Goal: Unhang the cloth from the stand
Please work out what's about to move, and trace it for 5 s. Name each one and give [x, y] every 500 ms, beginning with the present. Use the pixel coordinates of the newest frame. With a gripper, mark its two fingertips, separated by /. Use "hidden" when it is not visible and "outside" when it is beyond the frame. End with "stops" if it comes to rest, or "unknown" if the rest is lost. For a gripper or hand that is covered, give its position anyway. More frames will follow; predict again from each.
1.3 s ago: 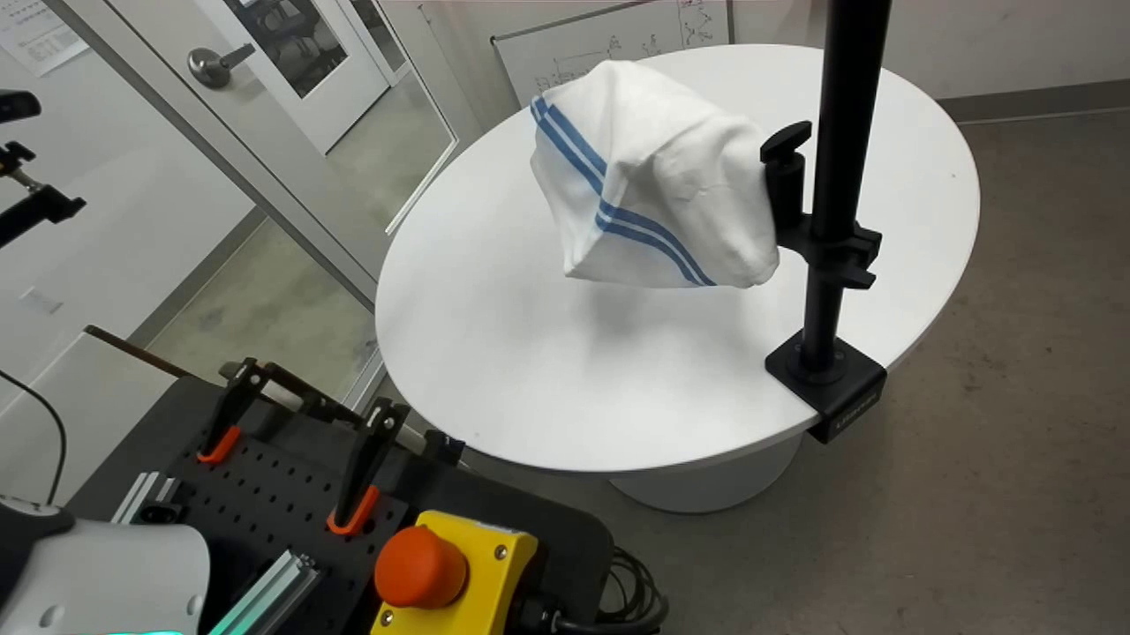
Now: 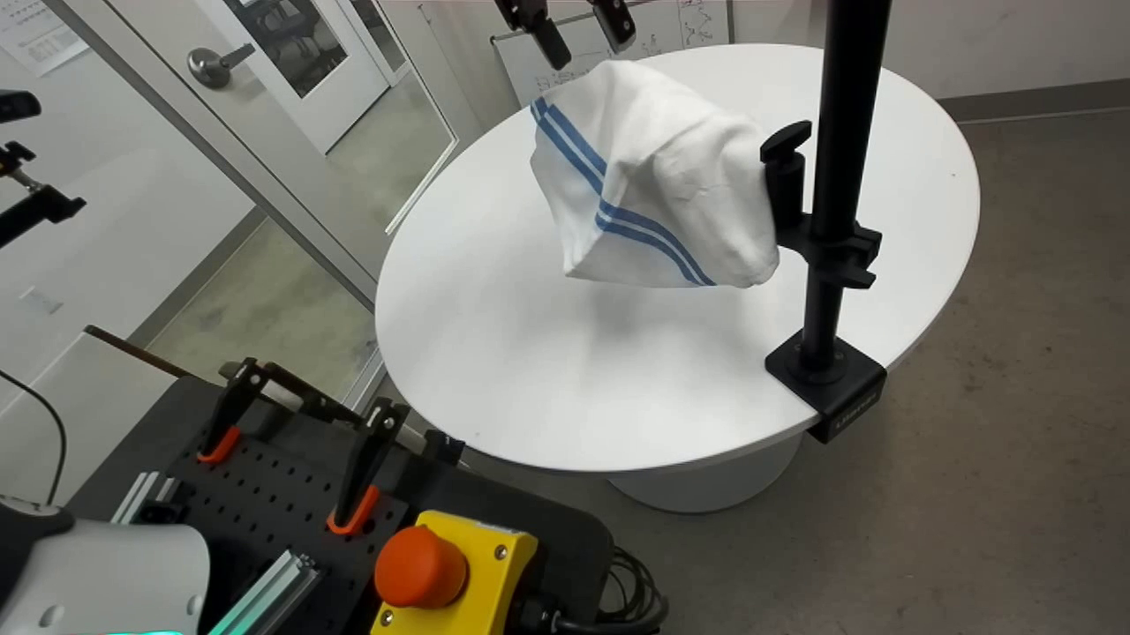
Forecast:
white cloth with blue stripes: [653, 183] [656, 185] [664, 192] [659, 181] [606, 109] [512, 90] [397, 116] [360, 160] [496, 307] [507, 319] [517, 332]
black robot gripper: [561, 65]/[623, 48] [583, 88]/[633, 78] [606, 98]/[628, 99] [615, 82]/[624, 84] outside outside outside [299, 21]/[309, 21] [309, 74]/[337, 51] [299, 68]/[353, 41] [290, 62]/[369, 30]

